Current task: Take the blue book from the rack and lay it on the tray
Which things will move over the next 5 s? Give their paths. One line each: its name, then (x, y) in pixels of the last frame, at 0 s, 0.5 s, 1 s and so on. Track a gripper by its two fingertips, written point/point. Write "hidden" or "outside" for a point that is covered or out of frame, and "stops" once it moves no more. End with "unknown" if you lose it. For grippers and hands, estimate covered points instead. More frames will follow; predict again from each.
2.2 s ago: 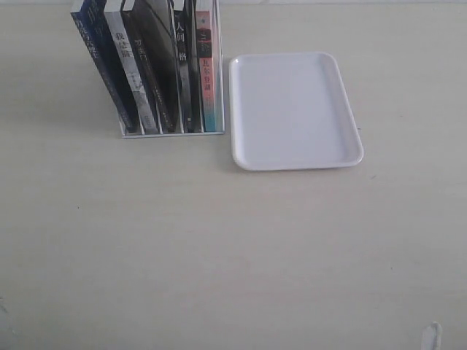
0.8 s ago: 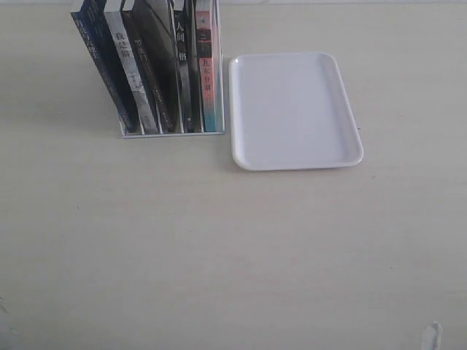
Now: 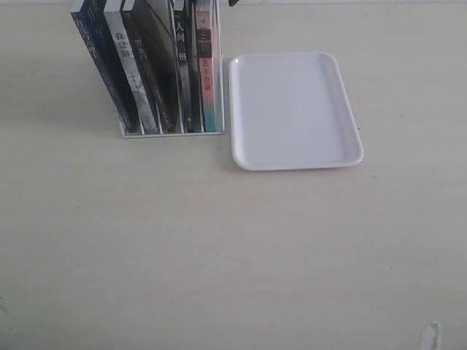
pink and teal book: (207, 64) (208, 66) (209, 58) (210, 49) (210, 49) (212, 45) (210, 64) (210, 64) (210, 64) (214, 65) (215, 65)
black gripper: (193, 4)/(231, 6) (188, 39)/(217, 40) (199, 21)/(222, 23) outside outside outside outside outside (161, 1)/(194, 4) (163, 12)/(192, 15) outside

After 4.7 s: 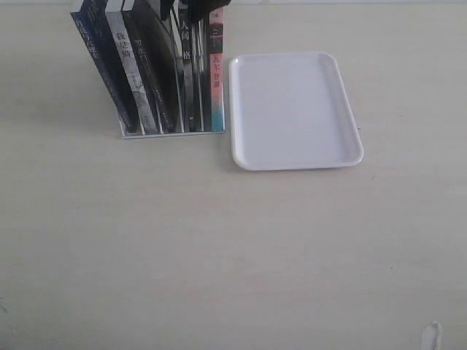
black book with white lettering: (188, 64) (187, 59) (186, 53) (185, 49) (186, 47) (185, 48) (179, 62) stops
black gripper: (163, 20)/(191, 23) outside outside outside outside outside (153, 2)/(177, 9) outside outside outside outside

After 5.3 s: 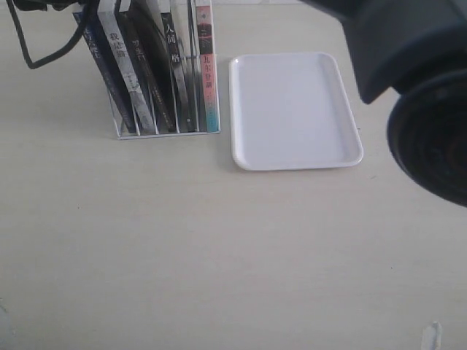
blue book: (107, 63) (106, 63) (105, 62) (105, 61) (106, 58) (107, 56) (108, 50) (107, 36) (107, 29) hidden hidden

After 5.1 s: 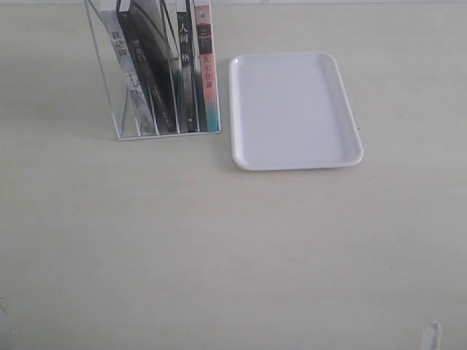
blue book: hidden hidden hidden (404, 7) (348, 11) (304, 16) (304, 23) (288, 29) (282, 37) (277, 49) (283, 71)
black gripper: outside outside outside outside outside outside outside outside (309, 12)/(315, 5) (312, 40)/(319, 26) outside

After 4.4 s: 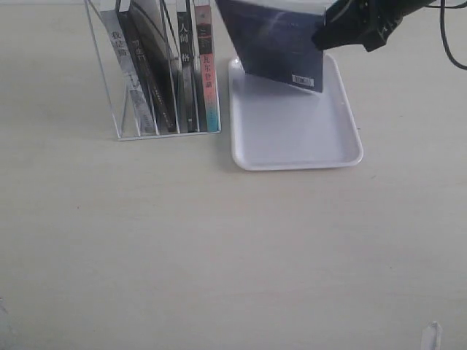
blue book: (276, 45) (281, 66) (287, 87) (293, 109) stops

